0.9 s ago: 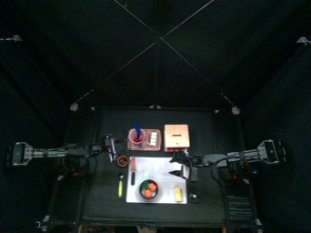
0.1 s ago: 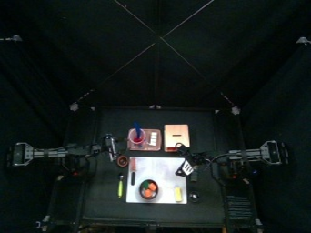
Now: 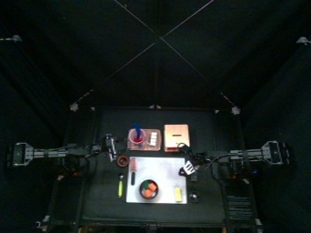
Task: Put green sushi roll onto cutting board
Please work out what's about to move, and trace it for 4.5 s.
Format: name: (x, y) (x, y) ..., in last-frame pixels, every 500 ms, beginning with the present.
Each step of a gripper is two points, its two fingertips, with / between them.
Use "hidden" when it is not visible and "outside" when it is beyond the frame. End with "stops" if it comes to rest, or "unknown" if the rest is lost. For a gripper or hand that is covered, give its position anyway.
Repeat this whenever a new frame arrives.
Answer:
green sushi roll: (194, 174) (194, 174) (194, 174) (193, 174) (191, 174) (181, 173) (172, 173) (167, 174) stops
right gripper: (179, 175)/(180, 168) (193, 173)/(190, 169) (197, 173)/(189, 172) (196, 175)/(189, 174) (194, 174)/(187, 174) (184, 173)/(177, 173) (175, 173)/(168, 173) (171, 174)/(164, 174) (172, 174)/(162, 173) (171, 175)/(165, 168)

